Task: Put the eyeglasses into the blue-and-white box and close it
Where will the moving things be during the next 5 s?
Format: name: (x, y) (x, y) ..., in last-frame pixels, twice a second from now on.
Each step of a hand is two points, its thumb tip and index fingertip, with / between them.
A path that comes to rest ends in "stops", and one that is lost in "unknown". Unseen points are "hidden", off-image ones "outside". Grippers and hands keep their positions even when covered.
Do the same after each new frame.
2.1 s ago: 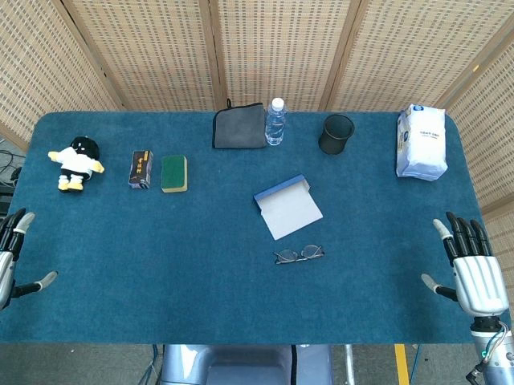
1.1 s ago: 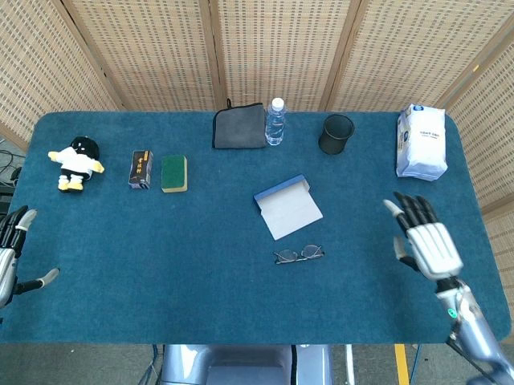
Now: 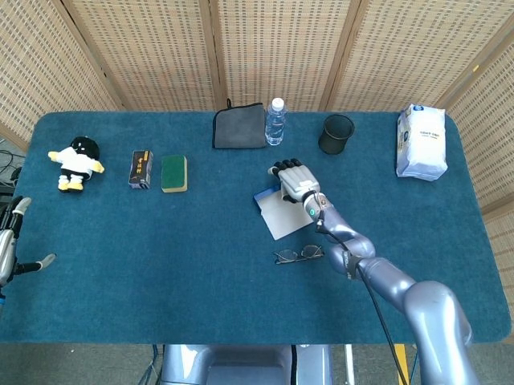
blue-and-white box: (288, 207) (289, 210) (293, 219) stops
left robot hand: (55, 256)/(30, 199) (55, 256)/(31, 199) (61, 257)/(39, 201) (63, 259)/(43, 202) (64, 259)/(45, 202) stops
right robot hand: (284, 195)/(270, 172) (290, 197)/(282, 180) (308, 205)/(296, 188) (309, 205)/(296, 182) (307, 225)/(293, 195) (307, 266)/(292, 243) (304, 267)/(291, 249) (305, 267)/(294, 250) (306, 266)/(297, 252) (306, 261)/(300, 252) (304, 257)/(297, 247)

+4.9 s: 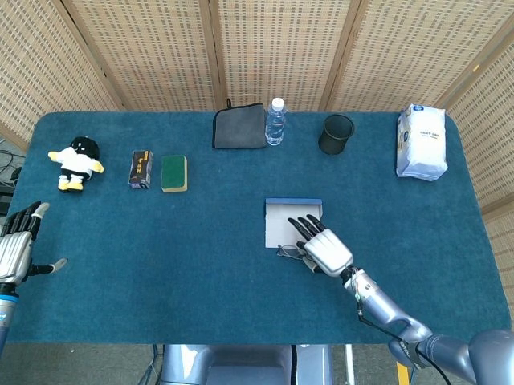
blue-and-white box: (293, 223) (293, 223) (293, 223) (293, 223) (293, 223) (293, 223) (293, 223) (293, 223) (293, 221) (292, 214) (291, 204)
thin-framed eyeglasses: (300, 254) (291, 232) (290, 220) (291, 215) (292, 214) (292, 214) (292, 214) (292, 214) (292, 213) (291, 206) (290, 197)
right robot hand: (304, 259)/(299, 249) (300, 242)/(289, 228) (297, 231)/(285, 216) (298, 225)/(286, 211) (297, 229)/(285, 214) (292, 241)/(283, 225) (294, 249)/(283, 231) (296, 250)/(284, 233) (296, 248)/(285, 232) (295, 239)/(285, 225) (294, 227)/(286, 212)

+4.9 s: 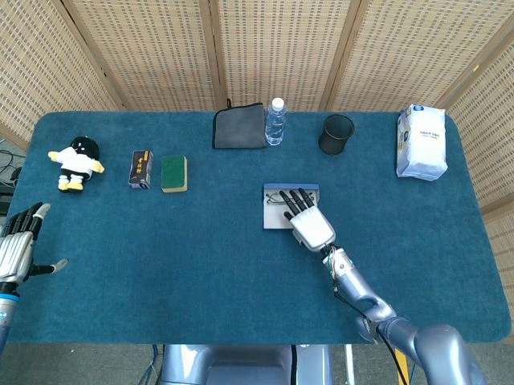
blue-and-white box: (291, 206) (291, 200) (291, 201) (293, 212) (294, 242) (298, 248) (299, 250) (294, 241) (291, 234) (288, 230) (287, 229)
thin-framed eyeglasses: (290, 198) (290, 195) (290, 198) (292, 210) (293, 243) (298, 244) (299, 247) (292, 238) (290, 234) hidden hidden
right robot hand: (294, 230)/(285, 216) (295, 220)/(288, 204) (297, 219)/(291, 204) (298, 229)/(293, 215) (306, 256)/(299, 242) (314, 258)/(305, 243) (312, 254)/(303, 242) (306, 250)/(296, 237) (303, 240)/(293, 229) (299, 233)/(281, 214) (296, 233)/(268, 199)

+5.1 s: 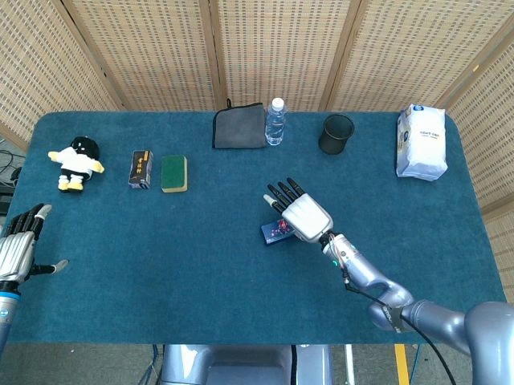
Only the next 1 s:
right robot hand: (296, 233)/(265, 197) (308, 247)/(274, 215) (296, 238)/(277, 214)

